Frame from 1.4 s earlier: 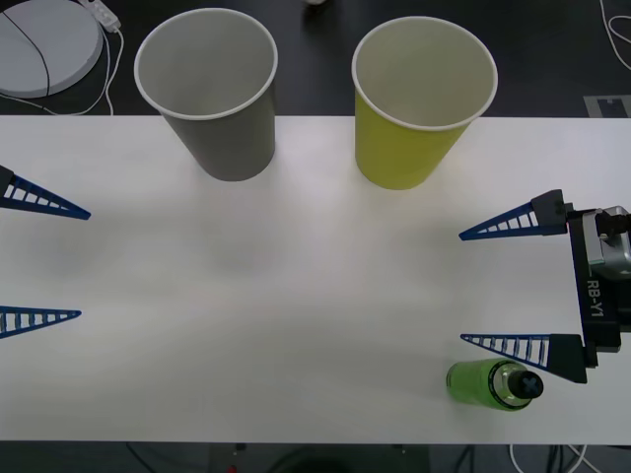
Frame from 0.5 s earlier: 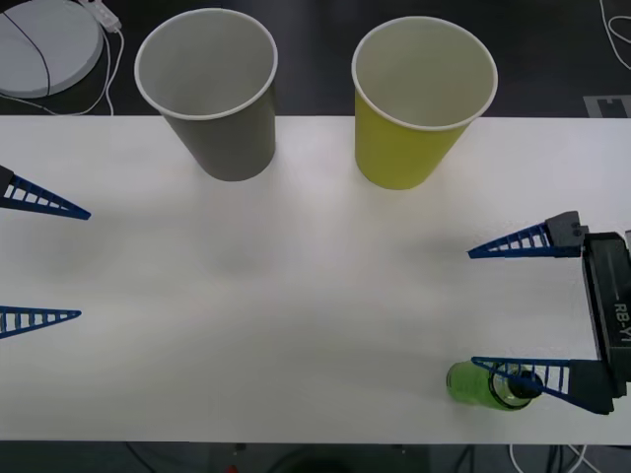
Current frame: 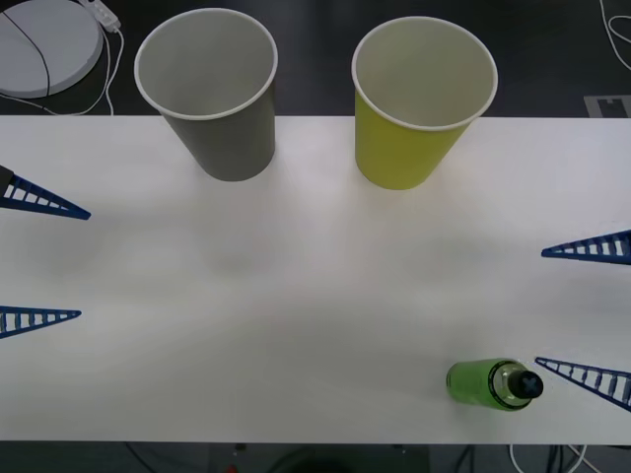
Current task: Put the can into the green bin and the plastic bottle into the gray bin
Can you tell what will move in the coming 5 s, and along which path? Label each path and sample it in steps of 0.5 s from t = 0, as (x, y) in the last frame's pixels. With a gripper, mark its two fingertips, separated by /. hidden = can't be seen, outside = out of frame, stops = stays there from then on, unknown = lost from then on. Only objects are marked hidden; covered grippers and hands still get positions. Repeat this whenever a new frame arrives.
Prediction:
robot's right gripper: (539, 358)/(544, 257) (626, 379)/(629, 280) outside outside outside outside outside/(616, 403) (557, 463)/(588, 392) (533, 444)/(567, 378) (508, 433)/(542, 368) (493, 417)/(527, 352)

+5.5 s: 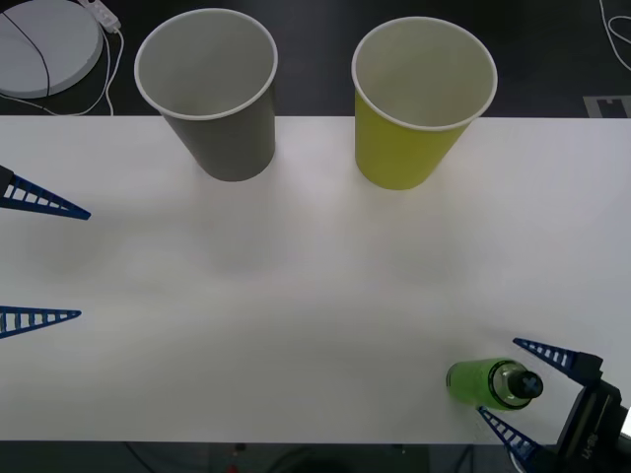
green plastic bottle with black cap: (491, 384) (491, 385) (492, 386) (493, 384) (500, 374) (503, 349) (505, 322) (508, 294) (499, 267) (482, 245) (459, 221)
robot's right gripper: (481, 410)/(514, 346) (464, 411)/(496, 346) (461, 402)/(487, 351) (470, 382)/(477, 367) (477, 370)/(484, 356) (474, 340)/(482, 327) (472, 311)/(480, 298) (478, 281)/(486, 268) (467, 255)/(476, 240) (437, 235)/(449, 220) (428, 213)/(440, 199)

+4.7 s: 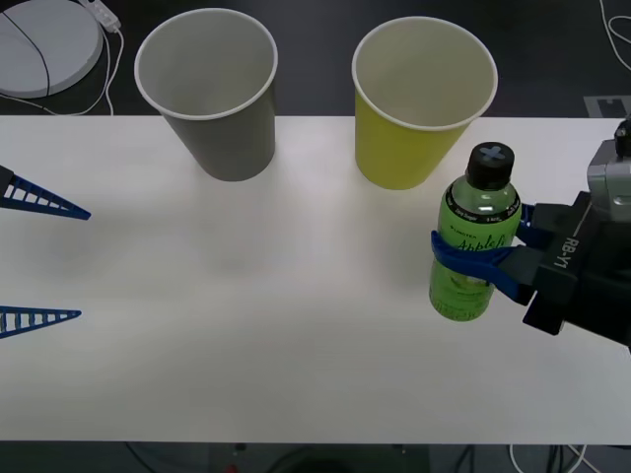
green plastic bottle with black cap: (475, 236) (445, 207) (415, 179) (390, 156) (371, 136) (332, 91) (300, 65) (272, 49) (250, 40) (221, 22) (204, 9)
robot's right gripper: (435, 227)/(446, 212) (419, 204)/(430, 188) (383, 173)/(393, 159) (354, 154)/(364, 142) (336, 140)/(346, 128) (296, 93)/(307, 82) (262, 68)/(274, 58) (239, 40)/(252, 31) (217, 38)/(230, 30) (192, 18)/(207, 10) outside

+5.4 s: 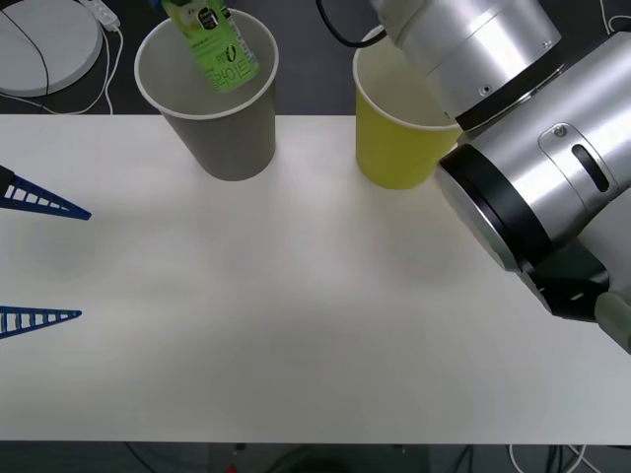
green plastic bottle with black cap: (196, 6) (187, 9) (190, 31) (215, 91) (237, 94) stops
robot's right gripper: outside (158, 0)/outside (141, 5)/outside (120, 9)/outside (119, 6)/outside (138, 19)/outside (183, 53)/(240, 4) (235, 88)/(285, 30) (290, 152)/(330, 83) (345, 213)/(371, 137) (400, 271)/(416, 186)

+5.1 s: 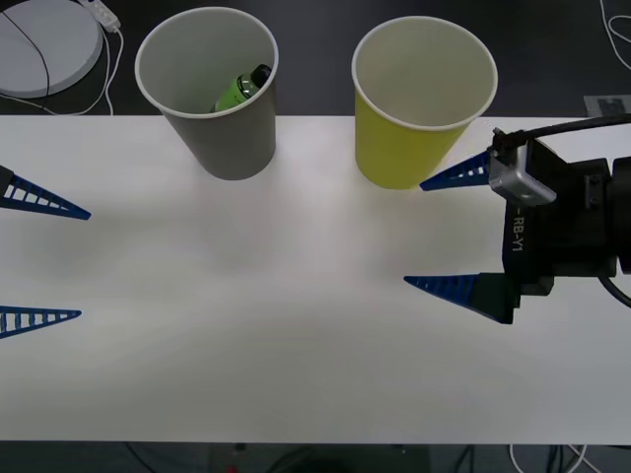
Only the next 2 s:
robot's right gripper: (412, 278)/(425, 192) (445, 304)/(447, 213) (464, 323)/(464, 232) (474, 332)/(473, 242) (492, 334)/(487, 244)

